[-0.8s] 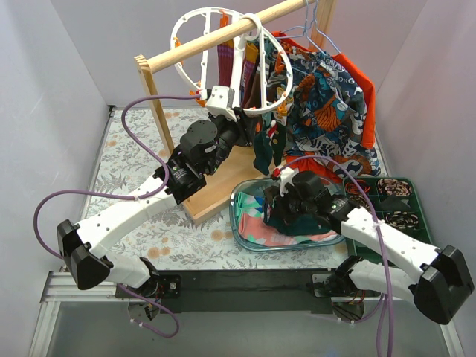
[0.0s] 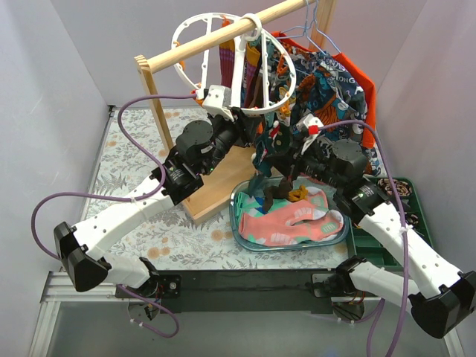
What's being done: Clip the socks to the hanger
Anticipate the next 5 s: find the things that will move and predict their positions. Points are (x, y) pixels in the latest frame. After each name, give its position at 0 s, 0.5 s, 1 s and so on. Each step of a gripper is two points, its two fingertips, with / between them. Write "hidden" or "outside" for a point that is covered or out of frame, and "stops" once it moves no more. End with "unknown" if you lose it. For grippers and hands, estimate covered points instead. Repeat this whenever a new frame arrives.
dark green sock: (262, 165) (268, 158) (264, 156) (265, 160) (264, 162) (264, 162) (264, 163) (263, 159) (262, 154) stops
robot's left gripper: (254, 116)/(261, 118) (254, 117)/(261, 118) (255, 117)/(262, 118) (256, 118)/(263, 119) (257, 118)/(264, 118) (258, 118)/(264, 118) (258, 118)/(264, 118) (251, 128)/(271, 130) (223, 129)/(246, 131) (196, 147)/(220, 149) (177, 169)/(201, 171)
robot's right gripper: (265, 157)/(265, 157) (266, 143)/(266, 143) (264, 143)/(264, 143) (263, 142)/(263, 142) (262, 141)/(262, 141) (262, 140)/(262, 140) (262, 138)/(262, 138) (262, 138)/(263, 136) (270, 145)/(280, 134) (290, 145)/(312, 131) (298, 147)/(324, 133)

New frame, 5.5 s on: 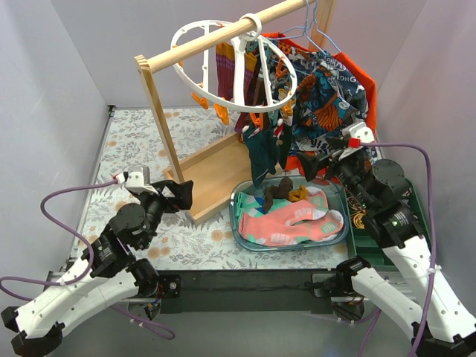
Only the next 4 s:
dark green sock: (261, 152) (260, 151) (261, 152) (263, 151) (286, 137) (296, 136) (289, 141) (296, 137) (292, 138)
white round clip hanger: (234, 66) (234, 66) (234, 66) (234, 66) (241, 71) (244, 72) stops
robot's left gripper: (165, 181)/(192, 180) (159, 184)/(186, 182) (157, 184)/(185, 181) (156, 184)/(184, 180) (156, 185)/(183, 181) (155, 185)/(183, 181) (154, 185)/(181, 180) (139, 185)/(165, 178) (123, 190)/(147, 182)
robot's right gripper: (297, 152)/(322, 138) (281, 142)/(304, 129) (267, 131)/(284, 114) (270, 114)/(289, 105) (301, 91)/(323, 89) (317, 91)/(342, 89) (323, 109)/(351, 101) (349, 156)/(383, 153) (355, 177)/(387, 181)

